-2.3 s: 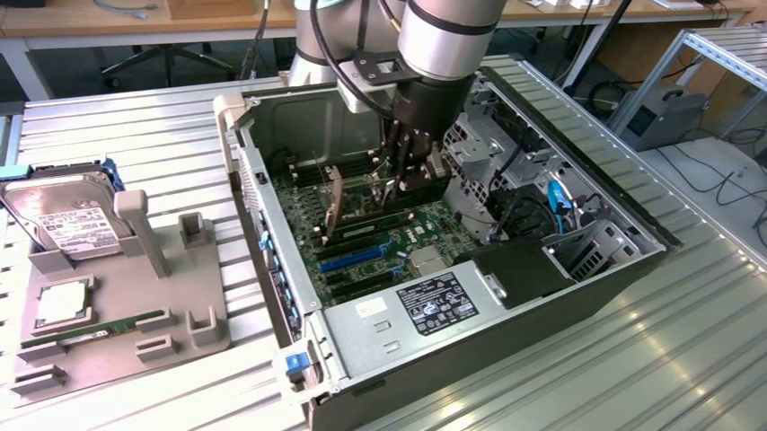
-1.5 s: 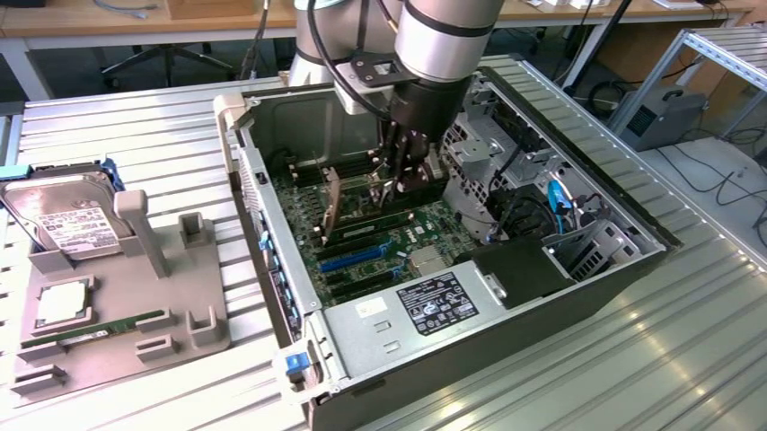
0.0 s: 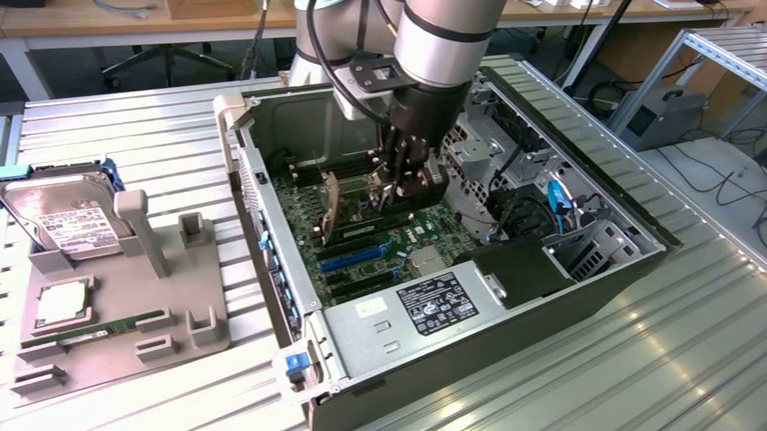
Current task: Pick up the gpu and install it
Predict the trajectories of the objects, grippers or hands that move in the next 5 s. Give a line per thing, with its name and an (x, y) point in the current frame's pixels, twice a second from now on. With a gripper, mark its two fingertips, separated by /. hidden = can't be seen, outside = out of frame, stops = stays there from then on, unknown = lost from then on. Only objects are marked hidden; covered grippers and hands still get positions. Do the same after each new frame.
graphics card with metal bracket: (385, 204) (385, 205) (385, 206) (384, 207) (383, 207) (382, 208) (381, 210) (380, 212) (379, 214) stops
gripper: (390, 189)/(396, 199) (390, 190)/(396, 201) (390, 192)/(396, 202) (390, 192)/(395, 203) (389, 193)/(395, 203) (388, 194)/(394, 204) (387, 194)/(393, 205) (386, 195)/(391, 206) (384, 198)/(389, 208) (384, 201)/(390, 212) (384, 206)/(390, 216)

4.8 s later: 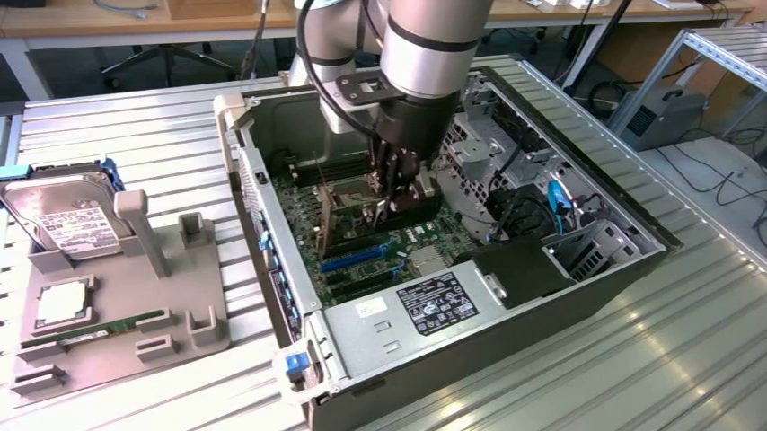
graphics card with metal bracket: (378, 218) (376, 220) (375, 222) (373, 223) (370, 226) (368, 226) (367, 227) (364, 228) (360, 231) stops
gripper: (384, 204)/(390, 214) (383, 207)/(388, 218) (381, 210)/(386, 221) (378, 213)/(384, 223) (374, 215)/(380, 226) (373, 216)/(379, 226) (371, 216)/(376, 226) (366, 217)/(372, 228) (363, 220)/(369, 230) stops

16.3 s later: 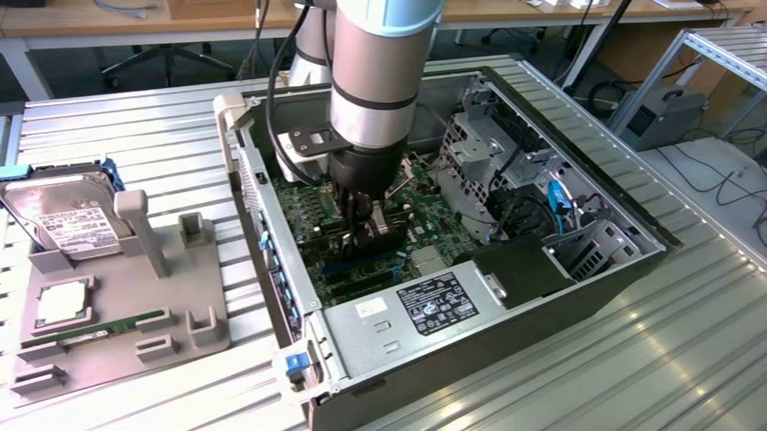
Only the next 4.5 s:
gripper: (350, 235)/(356, 247) (350, 234)/(357, 248) (350, 225)/(357, 240) (350, 220)/(356, 232) (358, 224)/(359, 225) (371, 221)/(371, 221) (373, 220)/(373, 221) (373, 220)/(373, 221) (372, 221)/(372, 221) (363, 224)/(363, 224)

